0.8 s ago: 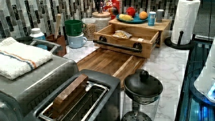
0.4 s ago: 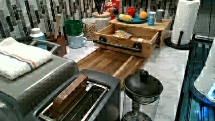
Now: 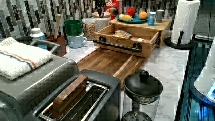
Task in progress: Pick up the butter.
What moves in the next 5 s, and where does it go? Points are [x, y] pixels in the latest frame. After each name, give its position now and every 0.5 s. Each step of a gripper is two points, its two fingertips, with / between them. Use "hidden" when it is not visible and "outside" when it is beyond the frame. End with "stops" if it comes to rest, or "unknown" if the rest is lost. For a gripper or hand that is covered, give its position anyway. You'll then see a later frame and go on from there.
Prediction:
black robot gripper: [100, 18]/[102, 18] [109, 21]/[111, 21] [121, 19]/[122, 19] [131, 17]/[135, 17] [126, 15]/[139, 15] [124, 19]/[140, 19] [129, 31]/[145, 31] [131, 38]/[146, 40] [134, 38]/[149, 40] [135, 39]/[145, 40] [137, 40]/[140, 40]

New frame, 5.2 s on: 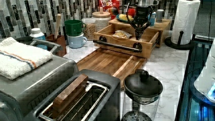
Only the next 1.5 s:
black robot gripper: [137, 40]/[139, 40] [138, 41]/[140, 41] [139, 40]/[141, 40] [138, 34]/[140, 34]

